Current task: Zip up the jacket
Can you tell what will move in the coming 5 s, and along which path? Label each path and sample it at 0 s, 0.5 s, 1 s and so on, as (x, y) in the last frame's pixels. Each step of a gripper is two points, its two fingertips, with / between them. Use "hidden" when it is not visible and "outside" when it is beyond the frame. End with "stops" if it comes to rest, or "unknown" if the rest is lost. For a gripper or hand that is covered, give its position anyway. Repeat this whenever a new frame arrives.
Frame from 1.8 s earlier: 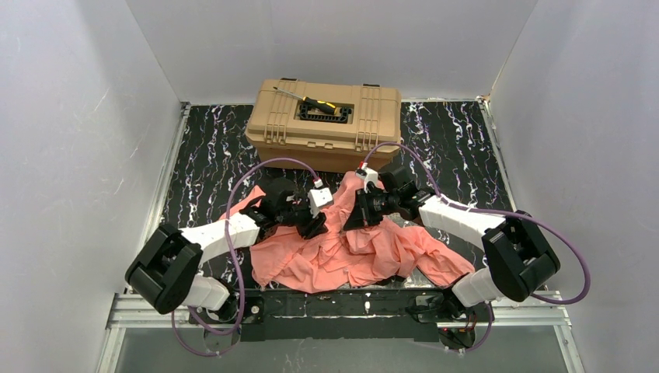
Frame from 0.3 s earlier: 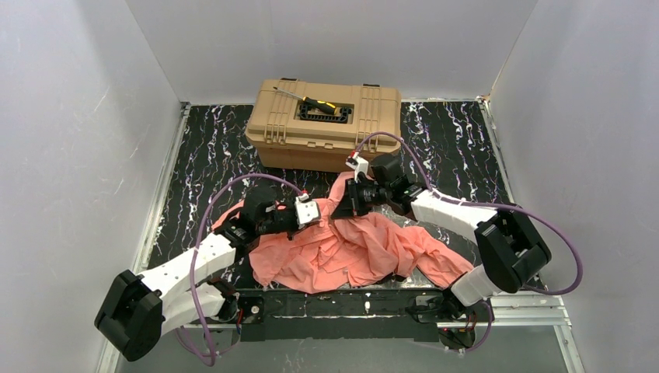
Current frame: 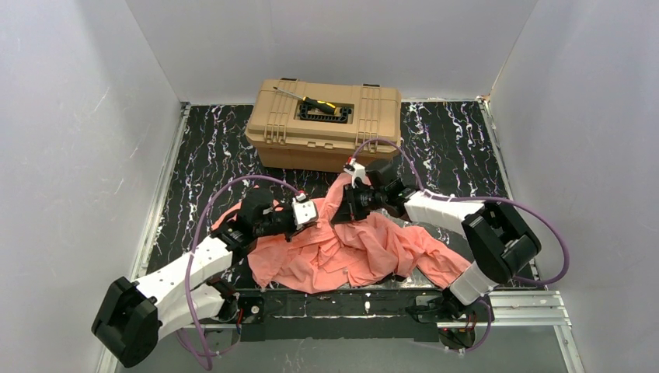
robot's left gripper: (316, 220)/(317, 223) (314, 225)/(315, 230) (315, 216)/(316, 218) (312, 175)/(313, 178) (312, 177)/(313, 179) (312, 178)/(313, 180) stops
robot's right gripper: (332, 221)/(332, 221) (332, 225)/(332, 225) (338, 224)/(338, 224) (331, 200)/(331, 200) (323, 190)/(323, 190) (319, 194)/(319, 194) (322, 184)/(322, 184) stops

